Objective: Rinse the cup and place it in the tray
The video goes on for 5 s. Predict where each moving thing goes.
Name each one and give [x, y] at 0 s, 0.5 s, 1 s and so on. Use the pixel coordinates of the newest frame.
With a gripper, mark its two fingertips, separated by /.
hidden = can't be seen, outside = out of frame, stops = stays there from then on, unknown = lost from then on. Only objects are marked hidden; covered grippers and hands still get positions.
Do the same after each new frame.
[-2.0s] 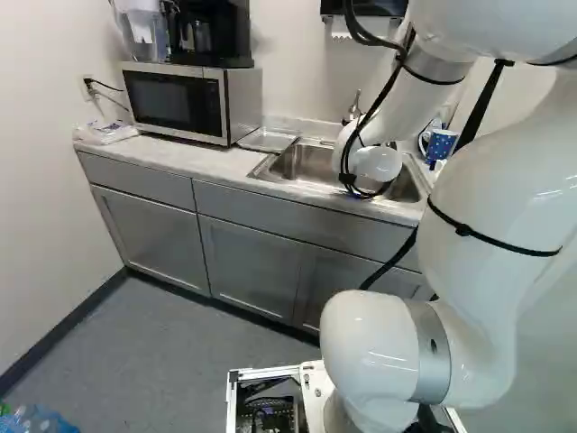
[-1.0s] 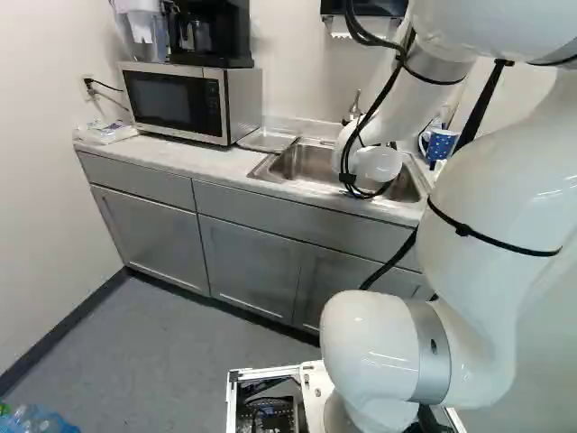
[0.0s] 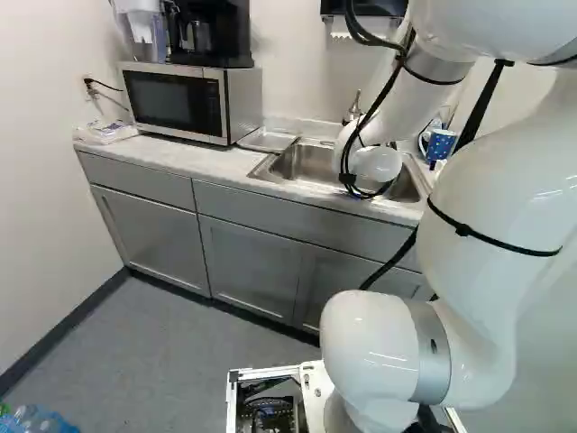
dark blue cup: [350, 162] [350, 162] [350, 162] [350, 162] [340, 158] [330, 153] [321, 146] [313, 136] [302, 125] [292, 118] [292, 118]
robot gripper: [341, 152]/[363, 155] [341, 152]/[363, 155] [341, 152]/[363, 155] [341, 152]/[363, 155] [331, 146]/[354, 150] [321, 141]/[344, 145] [312, 134]/[335, 138] [304, 124]/[326, 128] [292, 115]/[315, 117] [282, 108]/[305, 111] [283, 107]/[305, 113]

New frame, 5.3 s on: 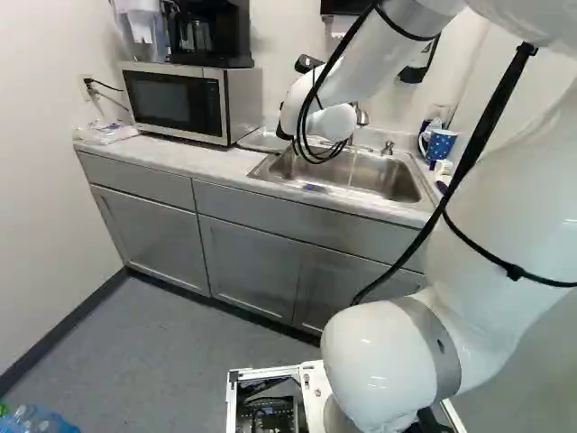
dark blue cup: [291, 118] [289, 118] [288, 116] [287, 113] [287, 111] stops
robot gripper: [284, 106]/[306, 114] [287, 102]/[303, 117] [290, 100]/[300, 119] [293, 99]/[298, 120] [295, 98]/[296, 121] [297, 99]/[294, 121] stops

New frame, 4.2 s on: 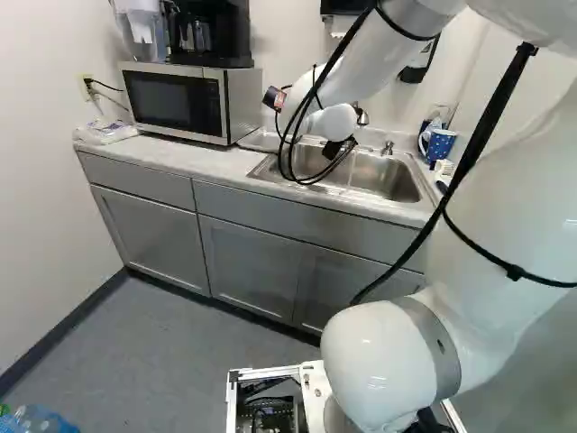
dark blue cup: [287, 106] [287, 106] [287, 107] [287, 108] [287, 110] [287, 113] [288, 115] stops
robot gripper: [301, 100]/[289, 119] [300, 100]/[291, 120] [300, 99]/[292, 121] [298, 99]/[293, 121] [295, 98]/[296, 121] [293, 99]/[298, 120] [290, 100]/[300, 119] [288, 102]/[303, 117] [285, 104]/[304, 115] [283, 107]/[305, 112] [281, 107]/[303, 110]

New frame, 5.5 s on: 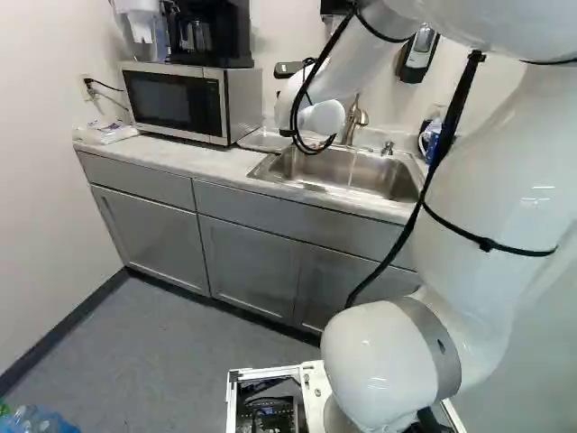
dark blue cup: [287, 115] [281, 113] [278, 117] [277, 123] stops
robot gripper: [277, 105]/[299, 107] [271, 104]/[292, 107] [268, 109]/[290, 111] [267, 114]/[288, 116] [267, 117]/[288, 119] [266, 118]/[288, 120] [264, 115]/[290, 117] [262, 113]/[293, 115] [260, 109]/[295, 112] [263, 101]/[298, 104] [265, 93]/[300, 97]

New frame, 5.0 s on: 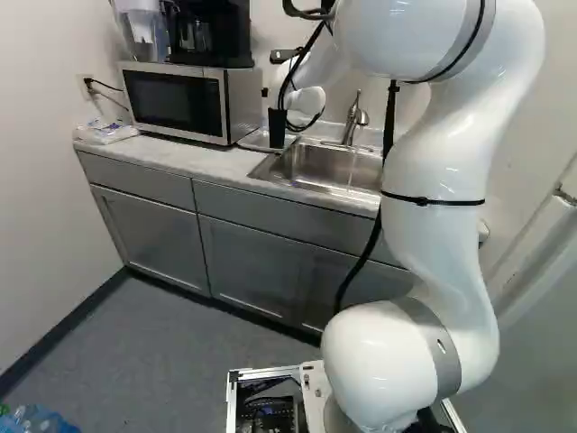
robot gripper: [265, 93]/[300, 97] [277, 85]/[312, 88] [289, 77]/[325, 80] [302, 72]/[337, 76] [315, 72]/[350, 76] [323, 77]/[356, 80] [327, 81]/[356, 85] [335, 83]/[355, 85] [343, 84]/[353, 86] [348, 86]/[355, 88] [351, 90]/[356, 91]

